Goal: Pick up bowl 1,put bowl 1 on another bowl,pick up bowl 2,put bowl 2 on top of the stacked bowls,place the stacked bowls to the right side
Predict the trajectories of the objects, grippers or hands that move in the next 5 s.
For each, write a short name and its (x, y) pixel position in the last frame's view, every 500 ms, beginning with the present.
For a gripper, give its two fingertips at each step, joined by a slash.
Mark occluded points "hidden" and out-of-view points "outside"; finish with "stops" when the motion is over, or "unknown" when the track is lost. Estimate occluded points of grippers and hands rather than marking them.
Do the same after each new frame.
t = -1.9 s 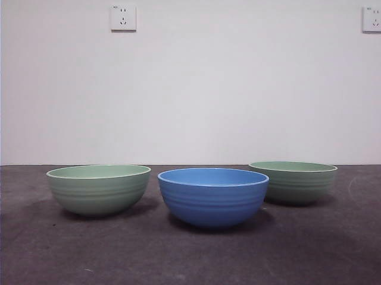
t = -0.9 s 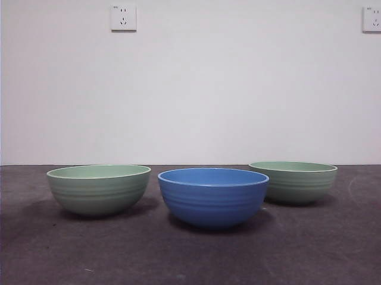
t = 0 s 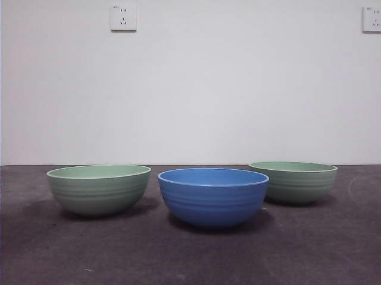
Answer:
green bowl: (293, 183) (293, 183) (293, 183) (293, 183) (293, 183) (292, 183) (294, 181) (281, 150) (251, 128) (222, 156) (215, 181)
right gripper: outside outside (335, 48)/(378, 77) (304, 121)/(364, 143) (303, 166)/(350, 178) (320, 173)/(339, 178) (330, 173)/(336, 175) (318, 142)/(325, 144) (289, 119)/(298, 120) (260, 144)/(270, 145) (248, 167)/(264, 168)

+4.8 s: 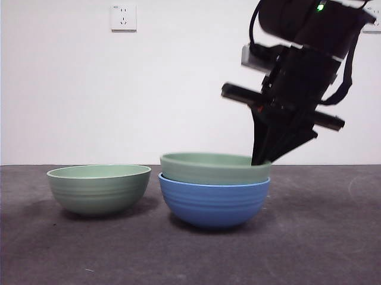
green bowl: (99, 189) (99, 189) (99, 189) (99, 189) (99, 189) (98, 189) (100, 183) (155, 132) (195, 138) (211, 172) (212, 173)
right gripper: (253, 167)/(263, 167) (241, 167)/(266, 170) (243, 111)/(273, 120) (281, 27)/(312, 46) (325, 0)/(351, 11) (326, 0)/(354, 13) (326, 0)/(354, 13) (326, 0)/(354, 13) (330, 0)/(359, 16) (334, 0)/(364, 20) (314, 34)/(347, 53)
left gripper: outside outside (15, 19)/(0, 42) (52, 85)/(13, 106) (80, 163)/(32, 172) (71, 177)/(44, 182) (65, 174)/(59, 174) (118, 123)/(111, 123) (157, 127)/(149, 128) (176, 158)/(157, 162) (177, 77)/(147, 89)

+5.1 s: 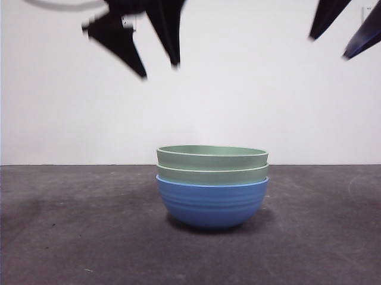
green bowl: (213, 185) (212, 185) (211, 186) (218, 166) (247, 158) (288, 169) (310, 173) stops
green bowl: (212, 173) (212, 173) (211, 172) (218, 152) (247, 146) (288, 157) (311, 163) stops
blue bowl: (213, 198) (212, 198) (211, 199) (218, 179) (247, 171) (288, 180) (310, 184) stops
right gripper: (311, 39)/(345, 58) (238, 142)/(290, 160) (247, 168)/(272, 180) (256, 157)/(273, 165) (283, 151)/(298, 157) (321, 161)/(336, 168) (337, 165)/(356, 177) (329, 134)/(363, 143) outside outside outside

